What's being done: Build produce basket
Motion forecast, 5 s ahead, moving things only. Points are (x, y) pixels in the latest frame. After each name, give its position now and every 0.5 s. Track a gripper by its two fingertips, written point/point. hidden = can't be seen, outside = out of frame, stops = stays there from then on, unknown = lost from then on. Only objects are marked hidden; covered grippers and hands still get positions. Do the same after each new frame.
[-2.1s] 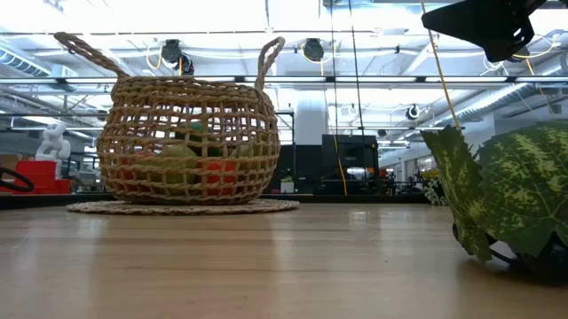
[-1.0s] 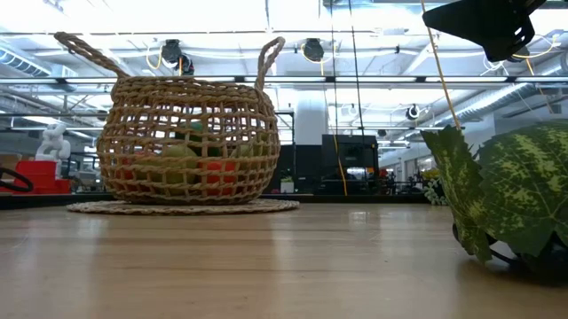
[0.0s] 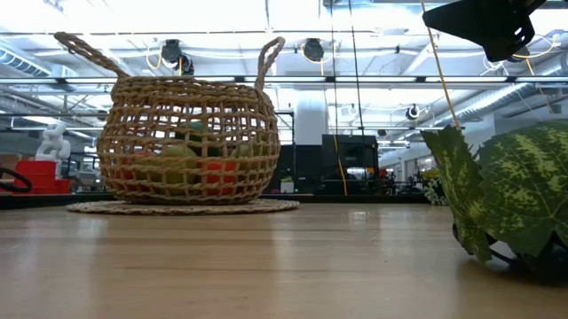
dark green avocado: hidden hidden hidden hidden hidden hidden hidden hidden (221, 4) (211, 82) (211, 129)
robot's left gripper: outside outside outside outside outside outside outside outside (212, 10)/outside (198, 80)/(216, 81) (197, 110)/(217, 115)

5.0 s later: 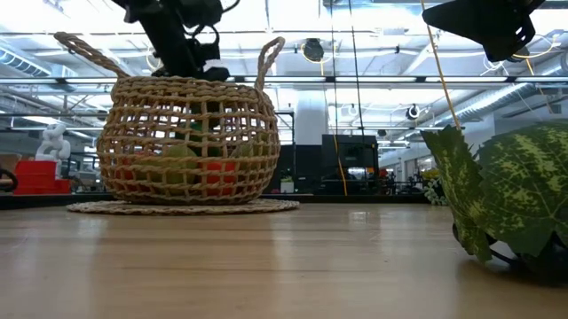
dark green avocado: (211, 129) (212, 136) (214, 142) stops
robot's left gripper: (197, 110)/(217, 115) (196, 122)/(217, 129) (204, 120)/(227, 126) (223, 70)/(243, 64) outside outside outside outside outside outside outside
robot's right gripper: outside/(424, 11) outside/(424, 11) outside/(424, 11) outside/(424, 11) outside outside outside outside outside outside outside

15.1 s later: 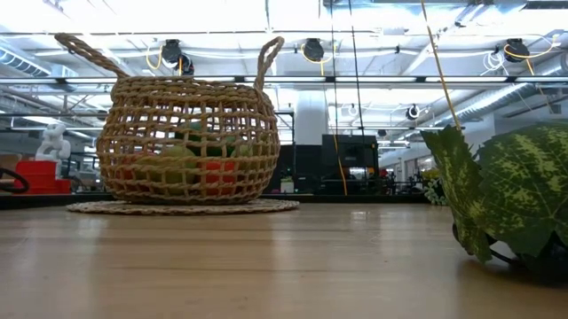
green cucumber: hidden hidden hidden (204, 127) (210, 139) stops
robot's left gripper: outside (196, 51)/(213, 52) (192, 96)/(211, 100) (190, 124)/(209, 129) (189, 126)/(215, 134) (199, 77)/(223, 71) outside outside outside (407, 60)/(467, 22) (400, 112)/(438, 116)
robot's right gripper: outside outside outside outside outside outside outside/(448, 5) outside/(461, 4) outside/(487, 26) outside outside/(561, 143)

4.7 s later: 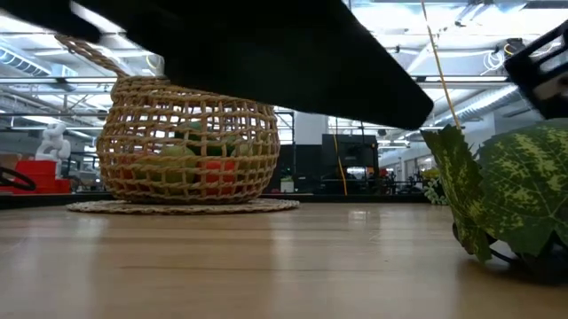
black grape bunch with leaves: (528, 204) (520, 205) (519, 204) (518, 203) (518, 203) (520, 206) (493, 189) (479, 196) stops
robot's left gripper: (394, 107)/(431, 112) (402, 110)/(439, 116) (461, 69)/(537, 33) (448, 147)/(504, 163) (469, 164)/(519, 193) (481, 172)/(506, 188) (421, 151)/(421, 152) (348, 122)/(342, 128) (350, 183)/(360, 197) (391, 207)/(404, 226) (414, 201)/(415, 202)
robot's right gripper: outside (451, 149)/(438, 156) (413, 146)/(408, 151) (417, 54)/(412, 61) (432, 30)/(426, 39) (432, 30)/(426, 39) (441, 25)/(435, 35) (446, 24)/(440, 33) (452, 21)/(444, 31) (461, 15)/(453, 26) (462, 18)/(454, 28)

